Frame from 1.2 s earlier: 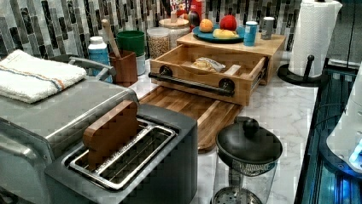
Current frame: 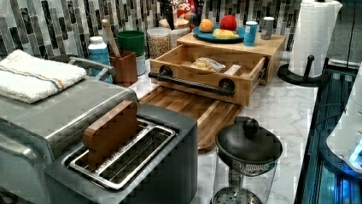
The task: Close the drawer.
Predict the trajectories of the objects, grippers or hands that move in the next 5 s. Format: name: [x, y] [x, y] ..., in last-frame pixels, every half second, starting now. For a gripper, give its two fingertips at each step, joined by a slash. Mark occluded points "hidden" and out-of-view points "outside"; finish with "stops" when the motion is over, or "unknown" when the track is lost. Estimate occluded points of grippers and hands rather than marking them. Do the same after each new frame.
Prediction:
wooden drawer with black handle: [207, 75] [207, 75] [207, 75] [207, 75] [207, 75] [208, 74] [211, 71] [216, 66] [223, 61] [228, 56] [228, 56]
robot gripper: [173, 30]/[199, 22] [173, 48]/[190, 43] [174, 66]/[181, 64] [176, 79]/[179, 78] [179, 87]/[182, 86] [186, 89]/[188, 88] [188, 85]/[191, 83] [191, 78]/[194, 77] [200, 71]/[202, 70] [206, 66]/[208, 65] [206, 66]/[209, 65]

